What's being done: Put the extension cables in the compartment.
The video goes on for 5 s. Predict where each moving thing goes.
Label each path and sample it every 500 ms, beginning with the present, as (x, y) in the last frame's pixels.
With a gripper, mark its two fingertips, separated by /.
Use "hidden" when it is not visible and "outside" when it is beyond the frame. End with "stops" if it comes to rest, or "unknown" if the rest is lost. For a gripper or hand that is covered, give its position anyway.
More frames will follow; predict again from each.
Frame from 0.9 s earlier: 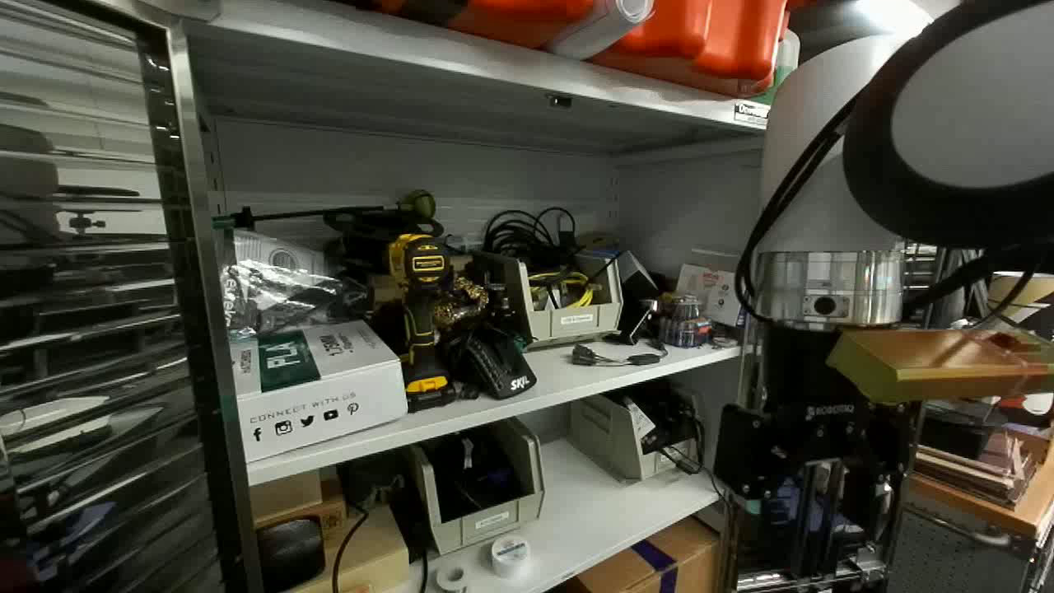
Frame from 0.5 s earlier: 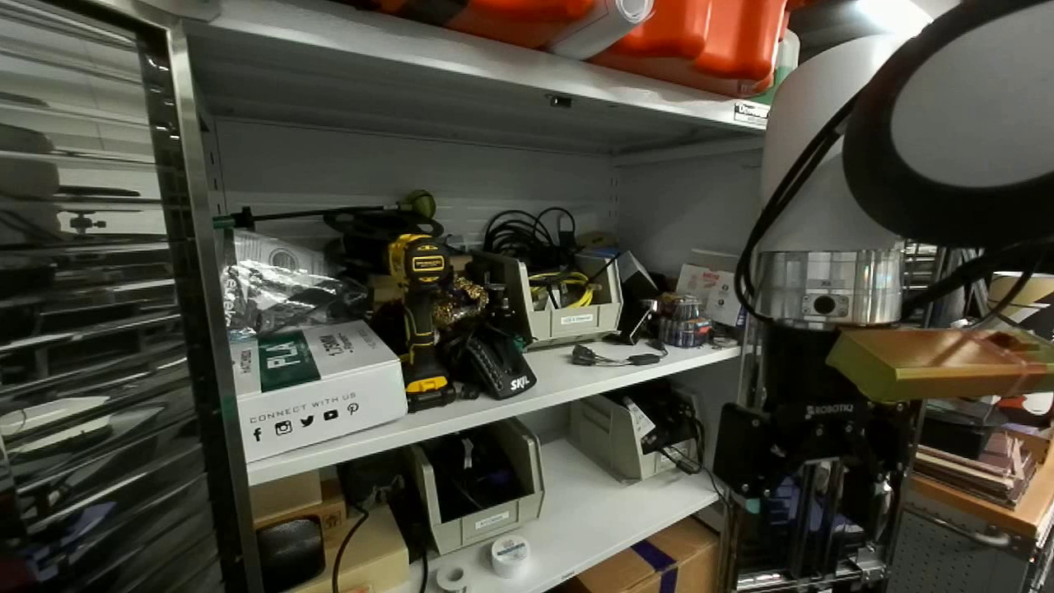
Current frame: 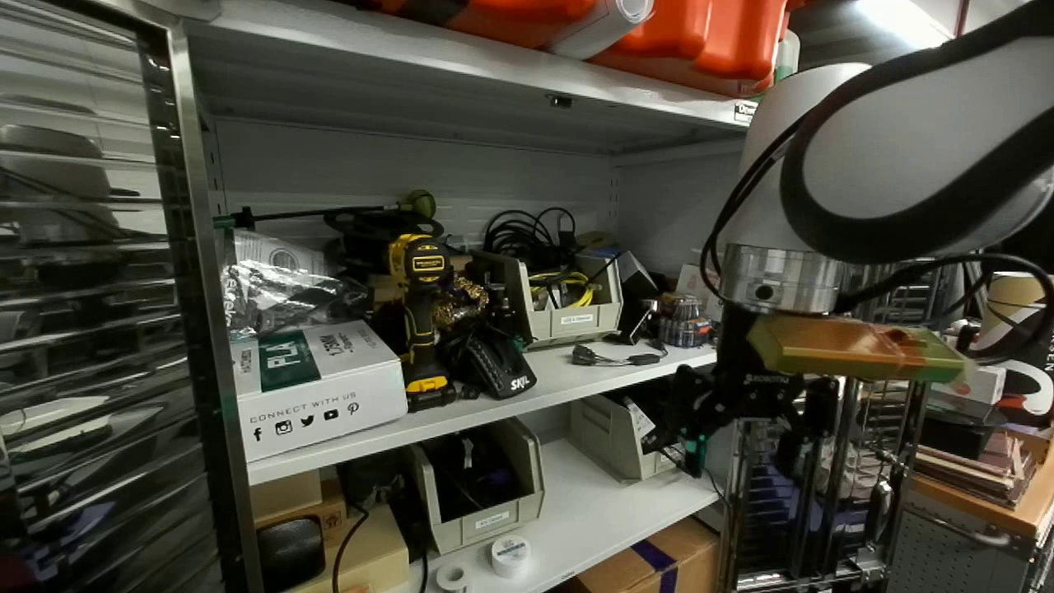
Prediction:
grey coiled extension cable: (618, 354) (618, 354) (618, 354) (618, 354) (618, 354) (618, 354) (618, 354) (617, 356) (616, 367) (624, 375) (637, 371)
gripper: (779, 472)/(696, 473) (711, 399)/(643, 388) (673, 362)/(615, 352) (671, 355)/(620, 343) (655, 353)/(609, 338) (650, 362)/(603, 349) (662, 363)/(615, 353) (665, 367)/(626, 361) (648, 363)/(630, 361) (659, 372)/(640, 372) (678, 357)/(657, 360)

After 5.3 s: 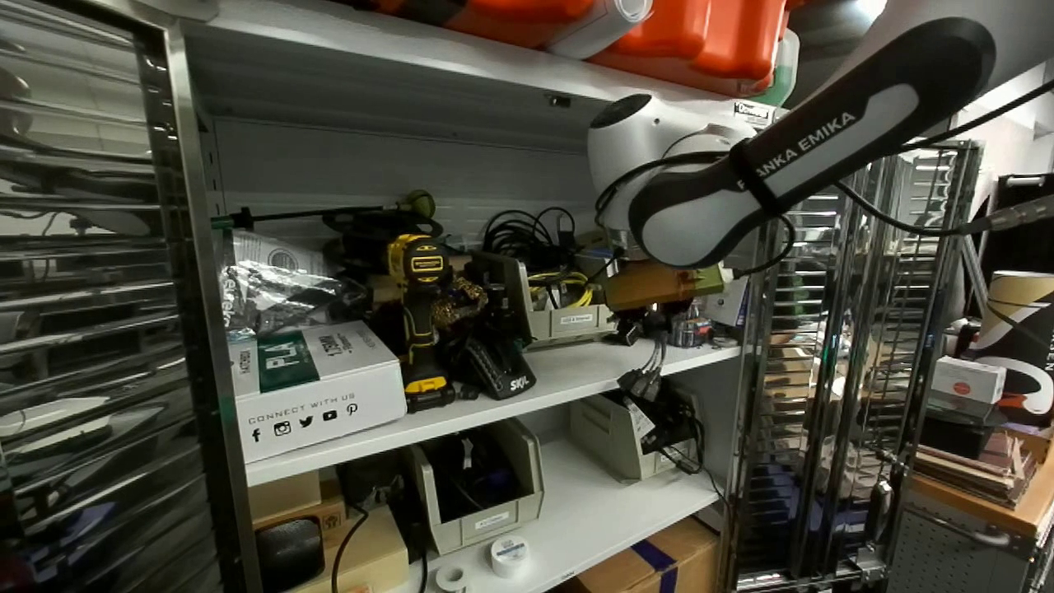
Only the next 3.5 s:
grey coiled extension cable: (644, 369) (619, 327) (572, 291) (558, 293) hidden (560, 296) stops
gripper: (667, 329)/(648, 333) (630, 283)/(612, 288) (602, 219)/(585, 225) (579, 228)/(563, 232) (580, 225)/(544, 235) (593, 248)/(547, 257) (614, 302)/(560, 306) (676, 375)/(611, 383)

